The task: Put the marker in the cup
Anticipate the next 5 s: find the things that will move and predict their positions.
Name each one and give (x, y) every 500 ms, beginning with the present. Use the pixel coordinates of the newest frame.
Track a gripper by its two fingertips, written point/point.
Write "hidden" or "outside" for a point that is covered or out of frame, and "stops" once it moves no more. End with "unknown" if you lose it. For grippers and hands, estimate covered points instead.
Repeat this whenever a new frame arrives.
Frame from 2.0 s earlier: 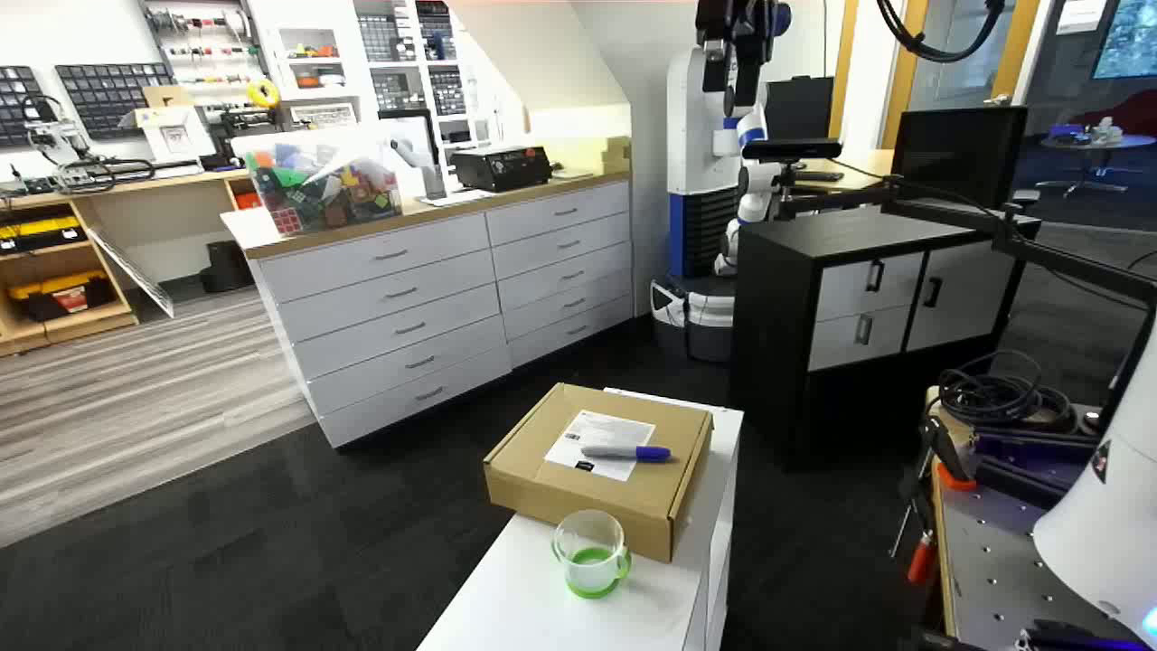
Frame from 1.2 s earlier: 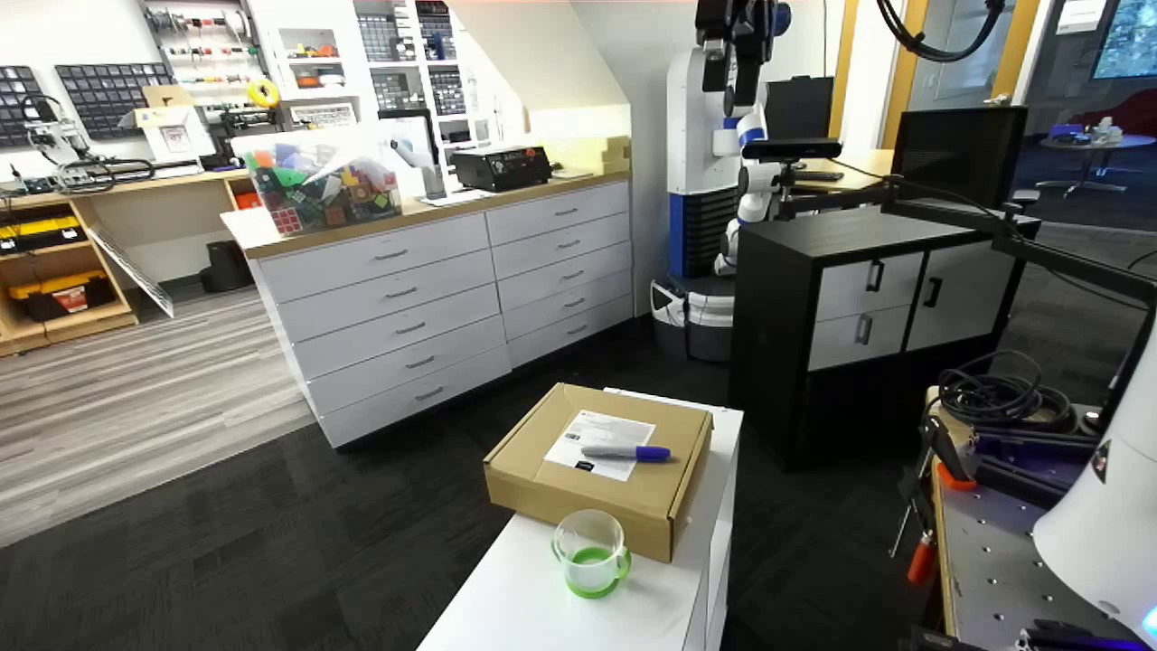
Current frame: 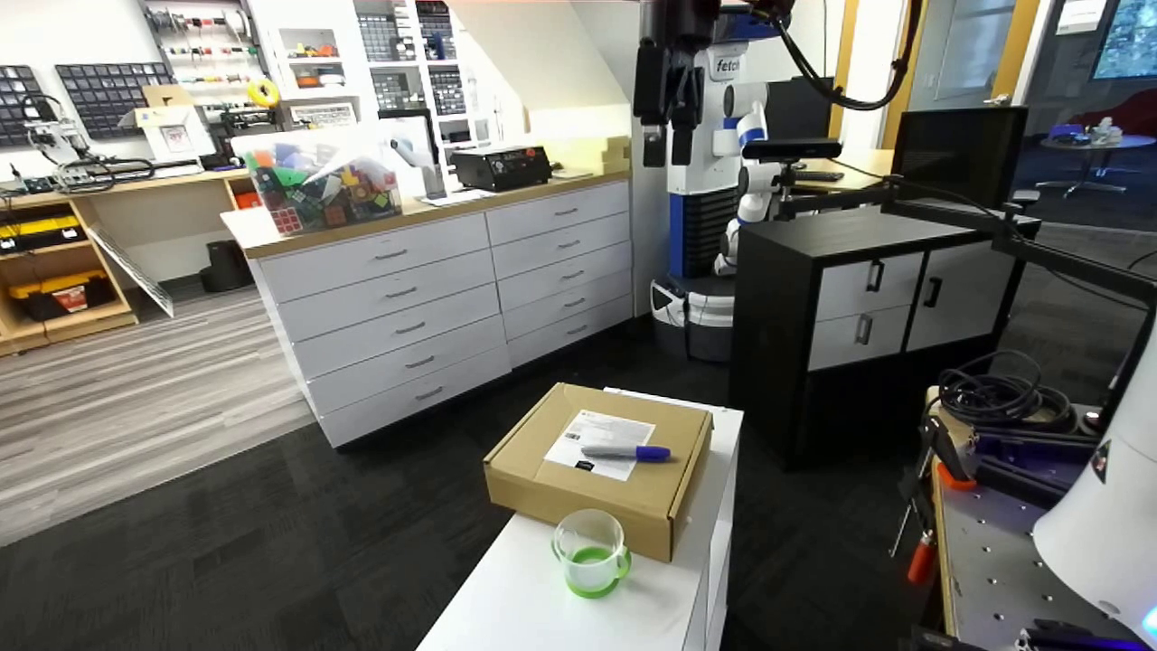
gripper: (679, 165)/(655, 167) (664, 205)/(644, 212) (646, 236)/(631, 247) (643, 241)/(628, 252) (622, 241)/(608, 255) (600, 257)/(589, 275) (593, 290)/(585, 313) (598, 314)/(593, 341) (603, 332)/(598, 360) (603, 342)/(598, 370) (605, 352)/(602, 381)

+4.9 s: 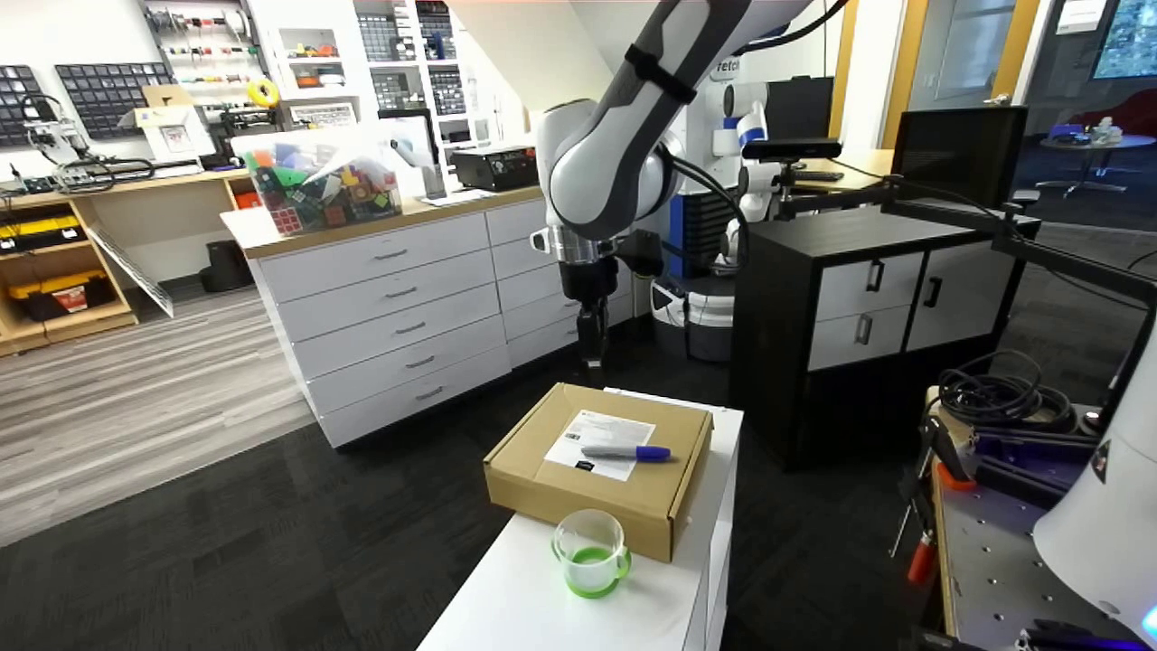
gripper: (604, 348)/(600, 376) (615, 379)/(611, 409) (612, 394)/(607, 425) (606, 415)/(601, 447) (614, 429)/(611, 462) (620, 446)/(619, 481) (617, 447)/(618, 470) (616, 449)/(616, 456) (613, 438)/(613, 444) (621, 436)/(622, 442) (633, 472)/(636, 479)

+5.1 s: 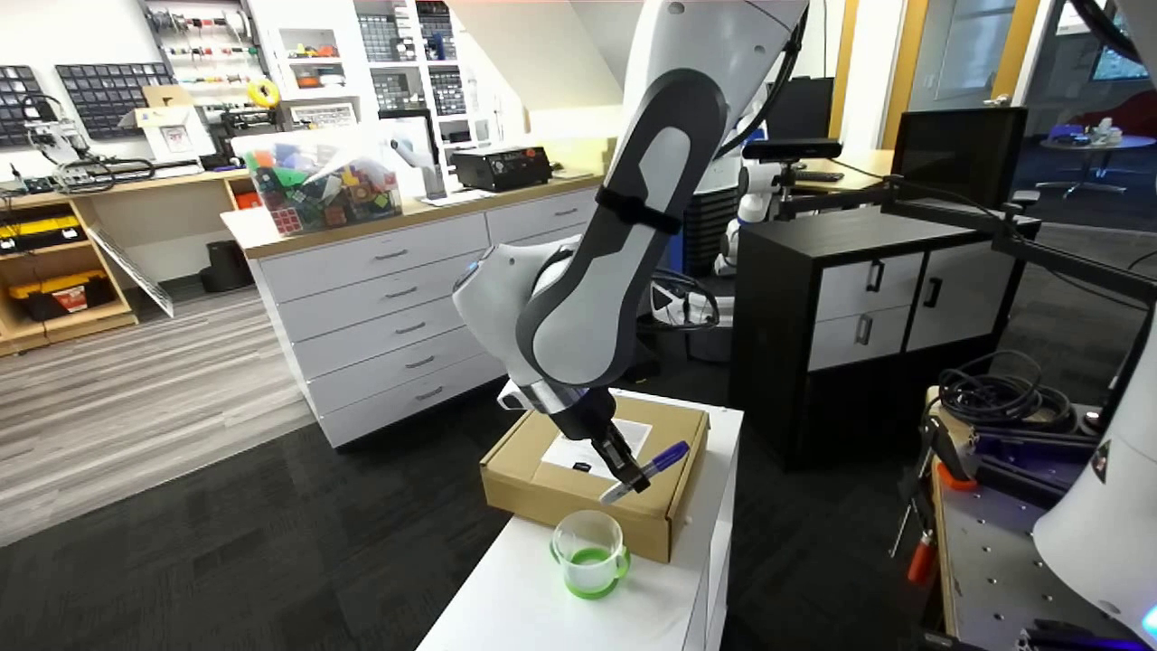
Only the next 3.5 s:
blue-capped marker: (645, 472) (633, 480) (622, 489) (604, 506) hidden (594, 527) stops
gripper: (637, 477)/(641, 484) (636, 477)/(643, 484) (616, 492)/(624, 499) (605, 505)/(613, 511) (602, 502)/(618, 509) (568, 490)/(609, 512) (563, 446)/(602, 478) (585, 399)/(605, 429)

